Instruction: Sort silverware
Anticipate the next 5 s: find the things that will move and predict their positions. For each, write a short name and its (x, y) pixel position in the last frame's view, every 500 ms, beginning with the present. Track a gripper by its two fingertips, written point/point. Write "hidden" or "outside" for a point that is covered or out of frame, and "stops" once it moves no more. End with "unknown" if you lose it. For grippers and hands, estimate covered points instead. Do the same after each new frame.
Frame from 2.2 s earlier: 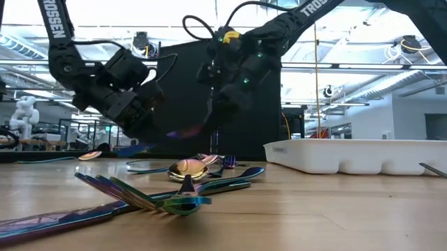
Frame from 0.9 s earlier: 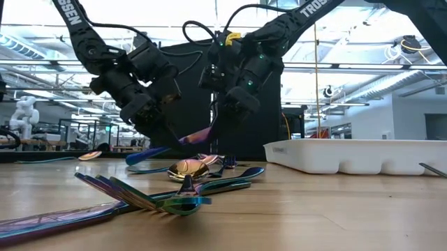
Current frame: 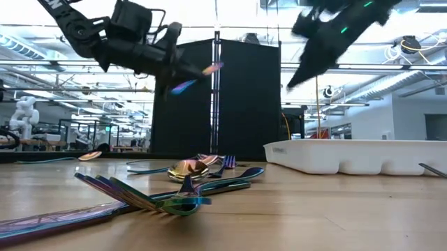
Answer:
iridescent knife: (198, 78) (243, 71) (285, 115) (296, 129) (298, 135) (300, 140) hidden hidden hidden hidden hidden
robot's left gripper: (208, 79)/(208, 78) (266, 74)/(267, 72) (309, 114)/(309, 113) (303, 132)/(303, 131) (302, 135)/(305, 128) (304, 143)/(308, 136) (299, 146)/(304, 140) (291, 142)/(297, 137) (289, 108)/(294, 104) (206, 89)/(208, 87) (216, 131)/(212, 133)
robot's right gripper: (291, 83)/(290, 84) (313, 38)/(313, 42) (317, 40)/(315, 44) (313, 32)/(312, 36) (311, 27)/(310, 30) (311, 26)/(310, 29) (311, 25)/(309, 28) (310, 23)/(309, 27) (311, 26)/(310, 29) (308, 33)/(307, 36) (300, 51)/(299, 54)

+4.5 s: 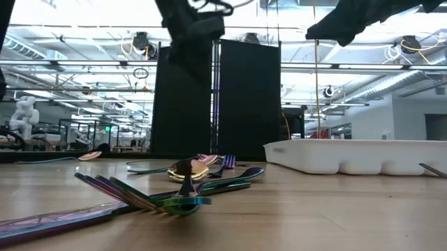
robot's left gripper: (206, 89)/(208, 87) (216, 131)/(212, 133) (225, 153)/(220, 156) (228, 153)/(223, 155) (230, 146)/(222, 152) (223, 151)/(212, 156) (222, 160)/(211, 165) (229, 155)/(217, 159) (227, 159)/(216, 163) (223, 164)/(212, 166) (220, 163)/(218, 163)
robot's right gripper: (308, 33)/(307, 36) (300, 51)/(299, 54) (301, 73)/(300, 76) (298, 78)/(298, 80) (298, 77)/(297, 79) (298, 77)/(297, 79) (295, 73)/(294, 75) stops

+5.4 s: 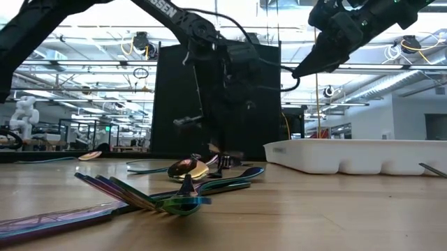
iridescent knife: (226, 152) (251, 126) (271, 116) (285, 124) (299, 131) (301, 132) hidden hidden hidden hidden hidden
robot's left gripper: (222, 150)/(222, 150) (235, 127)/(235, 127) (286, 101)/(286, 101) (299, 107)/(299, 107) (297, 134)/(297, 134) (298, 133)/(296, 136) (296, 128)/(294, 133) (279, 46)/(278, 47) (209, 42)/(206, 40) (182, 66)/(178, 63) (112, 1)/outside
robot's right gripper: (295, 73)/(294, 75) (295, 73)/(294, 75) (302, 71)/(302, 72) (312, 62)/(314, 64) (310, 60)/(312, 61) (310, 60)/(312, 62) (310, 60)/(312, 62) (312, 62)/(313, 64) (309, 63)/(310, 65) (289, 79)/(288, 83) (271, 59)/(266, 65)

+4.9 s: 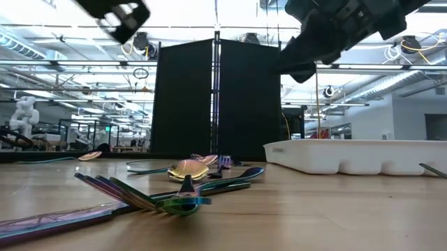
iridescent knife: (126, 207) (126, 207) (126, 207) (127, 206) (131, 201) (135, 193) (99, 176) (87, 172) stops
iridescent fork: (164, 196) (164, 196) (164, 196) (163, 197) (161, 194) (160, 188) (134, 173) (118, 170) (113, 169) stops
iridescent spoon: (187, 183) (187, 183) (187, 183) (186, 182) (177, 186) (163, 192) (98, 178) (84, 171) stops
iridescent fork: (221, 167) (221, 167) (221, 167) (221, 167) (221, 167) (221, 167) (213, 166) stops
robot's left gripper: (136, 1)/outside (58, 69)/(28, 49) (38, 140)/(9, 131) outside outside (16, 249)/outside (56, 174)/(48, 177) (67, 157)/(60, 159) (98, 140)/(91, 141) (91, 151)/(79, 153) (95, 160)/(77, 164)
robot's right gripper: (273, 65)/(269, 70) (264, 41)/(260, 48) (264, 41)/(259, 47) (268, 50)/(264, 56) (268, 50)/(264, 56) (269, 51)/(264, 57) (270, 54)/(266, 60) (272, 58)/(268, 63) (274, 61)/(270, 67) (279, 69)/(275, 74) (279, 69)/(275, 74)

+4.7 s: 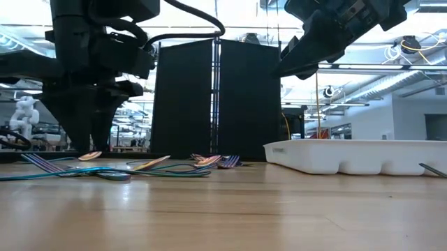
iridescent knife: (85, 172) (85, 172) (86, 171) (85, 169) (78, 163) (100, 160) (106, 162) (107, 166) stops
iridescent fork: (113, 169) (113, 169) (114, 169) (120, 169) (124, 168) stops
iridescent spoon: (85, 170) (85, 170) (85, 170) (84, 170) (87, 170) (95, 169) (98, 168) stops
robot's left gripper: (98, 151)/(81, 154) (93, 165)/(74, 170) (83, 171)/(72, 174) (86, 171)/(79, 173) (76, 161)/(69, 163) (77, 153)/(70, 154) (92, 123)/(91, 123) (94, 110)/(93, 110) (128, 112)/(124, 112) (111, 151)/(104, 153) (97, 171)/(89, 175)
robot's right gripper: (279, 69)/(275, 74) (280, 69)/(275, 74) (281, 71)/(276, 76) (281, 71)/(276, 76) (281, 71)/(276, 76) (281, 71)/(276, 76) (280, 71)/(276, 76) (275, 63)/(271, 69) (269, 53)/(265, 59) (271, 57)/(267, 62) (273, 59)/(268, 64)

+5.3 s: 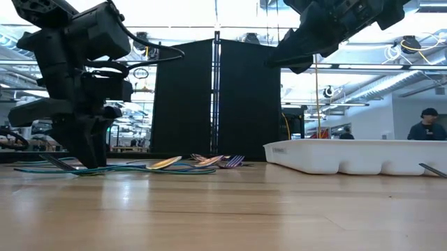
iridescent knife: (108, 167) (108, 167) (108, 167) (108, 167) (108, 167) (107, 167) (121, 156) (158, 128) (194, 100) (248, 103) (300, 126)
robot's left gripper: (99, 171)/(90, 175) (95, 173)/(92, 174) (96, 173)/(93, 174) (101, 171)/(93, 175) (98, 174)/(90, 176) (96, 175)/(92, 176) (99, 169)/(97, 170) (117, 153)/(115, 153) (191, 87)/(190, 87) (267, 98)/(265, 100) (309, 125)/(307, 127)
robot's right gripper: (272, 59)/(268, 64) (272, 58)/(268, 64) (272, 58)/(268, 64) (272, 59)/(268, 64) (272, 58)/(267, 63) (272, 58)/(267, 63) (272, 58)/(267, 63) (278, 65)/(273, 69) (300, 59)/(297, 64) (317, 72)/(317, 74) (339, 70)/(340, 72)

